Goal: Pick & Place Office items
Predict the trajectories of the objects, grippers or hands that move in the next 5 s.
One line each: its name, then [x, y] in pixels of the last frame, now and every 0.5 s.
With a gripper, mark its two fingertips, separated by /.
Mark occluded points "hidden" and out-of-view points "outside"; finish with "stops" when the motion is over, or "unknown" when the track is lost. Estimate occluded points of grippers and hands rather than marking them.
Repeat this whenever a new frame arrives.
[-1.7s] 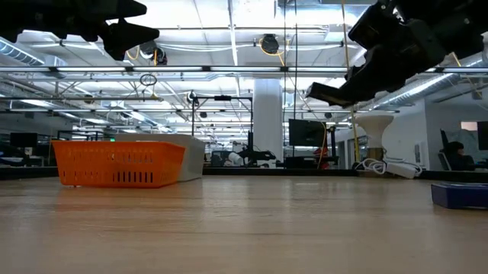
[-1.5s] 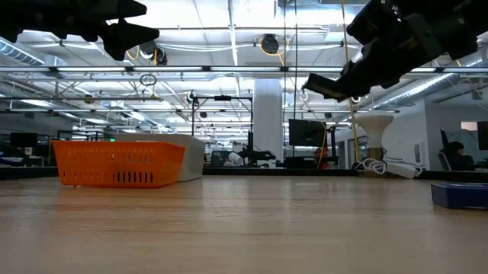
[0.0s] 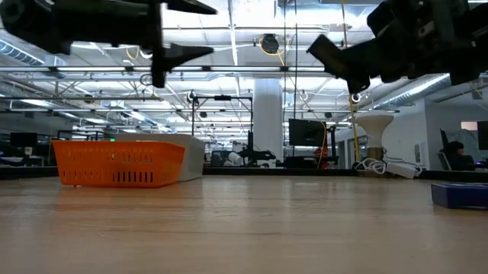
black rectangular eraser: [331, 57] [327, 70] [324, 79] [325, 81] [325, 80] [325, 80] [325, 80] [324, 81] [308, 58] [271, 33] [230, 49]
robot's left gripper: [215, 49]/[218, 14] [269, 77]/[282, 43] [308, 80]/[323, 44] [311, 85]/[327, 50] [311, 85]/[324, 57] [314, 78]/[320, 66] [314, 77]/[319, 67] [316, 76]/[319, 68] [309, 56]/[312, 49] [265, 23]/[268, 16] [226, 36]/[229, 31]
robot's right gripper: [336, 57]/[326, 67] [327, 84]/[322, 86] [327, 82]/[323, 83] [329, 84]/[324, 85] [329, 84]/[324, 85] [328, 84]/[324, 85] [328, 84]/[324, 85] [330, 87]/[325, 89] [345, 67]/[338, 74] [360, 57]/[350, 68] [366, 53]/[355, 65]

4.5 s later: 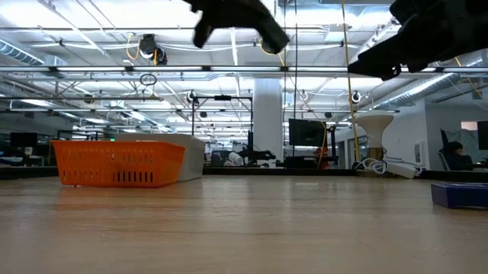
black rectangular eraser: [271, 33] [230, 49] [177, 75] [161, 105] [145, 136] [138, 155] [137, 161] stops
robot's left gripper: [265, 23]/[268, 16] [226, 36]/[229, 31] [173, 65]/[175, 59] [138, 117]/[141, 112] [134, 125]/[138, 117] [133, 127]/[139, 115] [135, 124]/[142, 111] [137, 121]/[145, 107] [140, 117]/[147, 103] [143, 111]/[150, 96] [143, 110]/[150, 96]
robot's right gripper: [360, 57]/[350, 68] [366, 53]/[355, 65] [366, 53]/[355, 65] [366, 53]/[355, 65] [366, 53]/[355, 65] [366, 53]/[355, 65] [364, 53]/[353, 67] outside/[369, 17] outside/[462, 86] outside outside

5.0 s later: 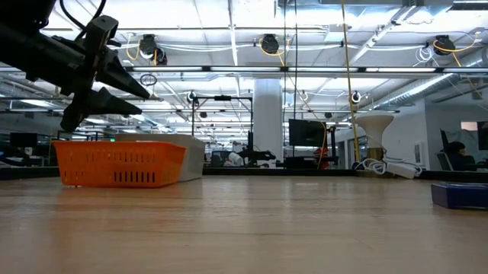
flat blue box: [470, 196] [449, 194] [445, 194] stops
white oval container: hidden hidden hidden hidden hidden [400, 62] [371, 48] [353, 37] [355, 33] [356, 29] [358, 26]
robot's left gripper: [143, 110]/[150, 96] [143, 110]/[150, 95] [143, 110]/[150, 96] [143, 110]/[150, 96] [143, 110]/[150, 96] [147, 107]/[154, 94] [178, 55]/[177, 41] [248, 64]/[258, 47] [324, 40]/[340, 43] [348, 9]/[365, 23] outside/[368, 24]
robot's right gripper: outside outside outside outside outside [440, 69]/[413, 79] [359, 41]/[348, 52] [342, 36]/[332, 48] [349, 26]/[337, 42] [357, 16]/[343, 35] [357, 16]/[342, 36]

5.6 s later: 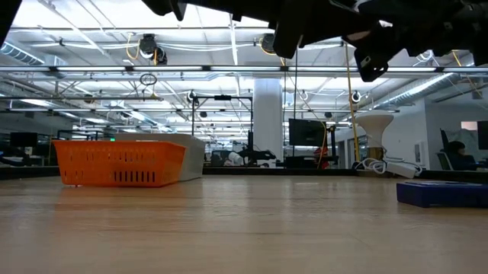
white oval container: [361, 23] [363, 22] [364, 17] [363, 14] [363, 36] [352, 52] [314, 53] [263, 48] [211, 44] [201, 46] [190, 81]
robot's left gripper: [360, 9]/[368, 23] [361, 11]/[368, 21] [360, 7]/[367, 16] [350, 7]/[361, 12] [342, 50]/[353, 51] [357, 51]/[364, 40] [307, 77]/[310, 64] [244, 62]/[246, 52] [203, 49]/[205, 40] [201, 52]/[204, 42] [189, 86]/[196, 80]
robot's right gripper: [358, 15]/[343, 34] [364, 11]/[347, 32] [366, 9]/[346, 33] [391, 7]/[364, 35] [382, 42]/[366, 60] [384, 48]/[368, 65] [388, 54]/[372, 69] [397, 61]/[381, 75] [401, 62]/[388, 73] [385, 81]/[379, 88] [381, 90]/[377, 97]

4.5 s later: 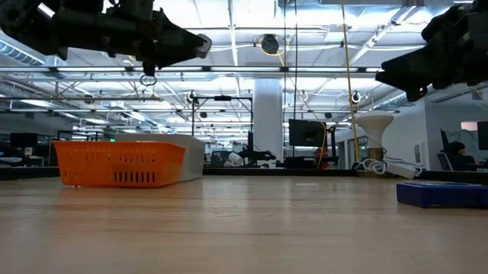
white oval container: [201, 46] [190, 81] [176, 113] [167, 124] [160, 132] hidden hidden hidden hidden hidden hidden
robot's left gripper: [201, 52]/[204, 42] [189, 86]/[196, 80] [173, 117]/[182, 113] [158, 131]/[170, 127] [157, 131]/[170, 127] [160, 145]/[171, 142] [181, 158]/[193, 156] [185, 159]/[201, 157] [188, 142]/[205, 138] [192, 79]/[203, 66] [180, 37]/[184, 21]
robot's right gripper: [385, 81]/[379, 88] [381, 90]/[377, 97] [380, 96]/[376, 102] [379, 94]/[376, 100] [379, 93]/[376, 100] [379, 93]/[375, 99] [379, 92]/[375, 99] [379, 93]/[375, 99] [379, 93]/[375, 99] [379, 92]/[376, 99] [390, 84]/[382, 96]

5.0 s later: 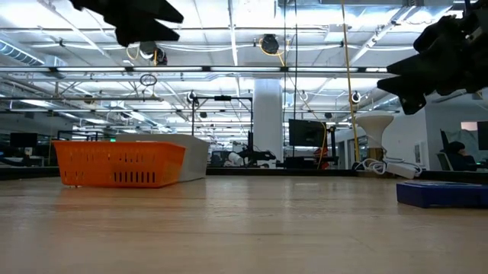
robot's left gripper: [180, 37]/[184, 21] [157, 30]/[141, 2] [140, 34]/[117, 6] [141, 38]/[119, 9] [141, 42]/[119, 11] [142, 50]/[122, 21] [142, 50]/[122, 21] [143, 51]/[124, 22] stops
robot's right gripper: [390, 84]/[382, 96] outside/[421, 22] outside outside outside outside outside outside outside outside/[477, 106] outside

